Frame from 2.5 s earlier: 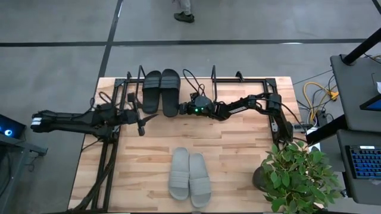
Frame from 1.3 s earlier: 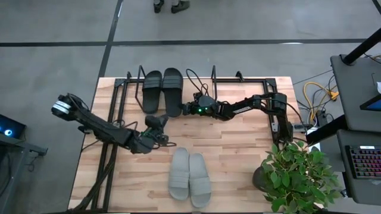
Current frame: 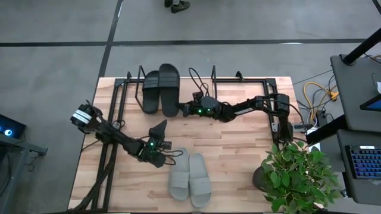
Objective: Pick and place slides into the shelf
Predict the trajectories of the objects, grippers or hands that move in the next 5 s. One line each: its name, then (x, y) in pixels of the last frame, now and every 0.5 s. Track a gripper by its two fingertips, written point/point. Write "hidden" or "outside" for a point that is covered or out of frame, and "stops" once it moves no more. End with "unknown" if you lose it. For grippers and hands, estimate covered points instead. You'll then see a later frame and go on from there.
black slide: (169, 90) (168, 92) (168, 91) (169, 91) (169, 91) (170, 90) (166, 87) (168, 90) (172, 96) (174, 100) (171, 95)
robot's left gripper: (166, 121)/(167, 122) (166, 115)/(166, 117) (167, 112)/(167, 113) (167, 112)/(167, 113) (167, 112)/(168, 113) (167, 110)/(167, 111) (164, 107)/(164, 108) (165, 108)/(165, 109) (171, 117)/(171, 118) (168, 115)/(168, 116) (168, 111)/(168, 112)
robot's right gripper: (176, 104)/(176, 104) (175, 107)/(175, 107) (175, 108)/(175, 108) (174, 110)/(175, 110) (174, 109)/(177, 107) (175, 108)/(177, 106) (178, 103)/(181, 101) (183, 95)/(186, 92) (194, 91)/(196, 88) (195, 94)/(197, 91) (195, 94)/(197, 91)

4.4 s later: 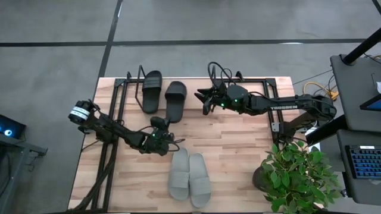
black slide: (175, 102) (172, 97) stops
robot's left gripper: (171, 117)/(171, 118) (169, 113)/(169, 114) (168, 108)/(169, 110) (169, 108)/(170, 113) (169, 113)/(169, 120) (170, 114)/(171, 122) (168, 113)/(169, 118) (160, 116)/(160, 116) (152, 121)/(152, 121) (151, 120)/(151, 121) (150, 119)/(150, 119)
robot's right gripper: (195, 94)/(197, 91) (195, 94)/(197, 91) (195, 95)/(197, 92) (195, 96)/(198, 93) (196, 96)/(198, 94) (196, 97)/(198, 95) (193, 106)/(194, 104) (186, 100)/(186, 98) (184, 90)/(184, 89) stops

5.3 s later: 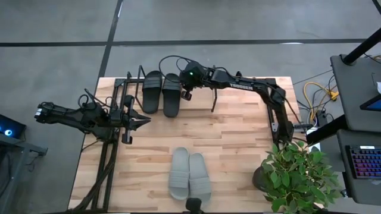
robot's right gripper: (180, 84)/(180, 82) (181, 83)/(181, 82) (184, 90)/(185, 89) (181, 92)/(181, 91) (179, 91)/(180, 90) (180, 89)/(181, 87) (182, 87)/(182, 87) (169, 95)/(169, 95) (169, 95)/(169, 95) (169, 91)/(169, 91) (167, 88)/(167, 88)

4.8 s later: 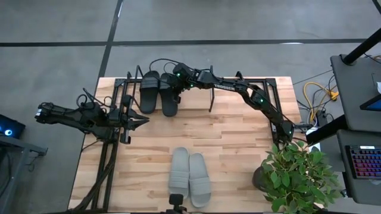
robot's right gripper: (168, 89)/(168, 89) (170, 92)/(170, 92) (181, 104)/(181, 104) (179, 106)/(179, 106) (177, 108)/(177, 108) (176, 108)/(176, 108) (179, 96)/(179, 96) (178, 93)/(178, 93) (177, 93)/(177, 93) (181, 88)/(181, 88) (185, 93)/(185, 93)

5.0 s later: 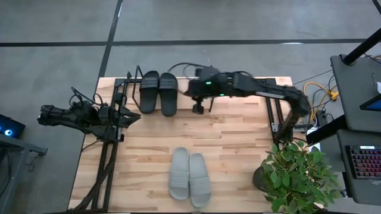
robot's left gripper: (146, 118)/(146, 119) (148, 119)/(148, 120) (155, 122)/(155, 123) (163, 125)/(163, 126) (173, 133)/(171, 141) (176, 153)/(174, 160) (175, 165)/(174, 171) (176, 168)/(174, 174) (178, 172)/(176, 177) (178, 173)/(178, 177) (176, 175)/(176, 179)
robot's right gripper: (185, 93)/(185, 93) (208, 93)/(208, 93) (218, 93)/(218, 93) (224, 101)/(224, 101) stops

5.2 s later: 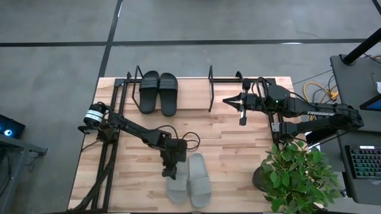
gray slide: (177, 178) (175, 178) (177, 163) (179, 143) (181, 124) (182, 112) (183, 104) (185, 103) (186, 102) stops
robot's left gripper: (175, 177)/(175, 180) (172, 181)/(172, 181) (174, 170)/(174, 170) (176, 147)/(176, 147) (177, 133)/(177, 133) (173, 120)/(173, 120) (177, 108)/(177, 108) (179, 105)/(179, 105) (180, 105)/(180, 105) stops
robot's right gripper: (222, 101)/(222, 101) (222, 101)/(222, 101) (222, 101)/(222, 101) (215, 102)/(216, 98) (205, 103)/(204, 93) (208, 121)/(205, 113) (205, 131)/(202, 125) (202, 127)/(199, 122) (199, 126)/(197, 123) (196, 122)/(196, 121) (196, 120)/(196, 120)

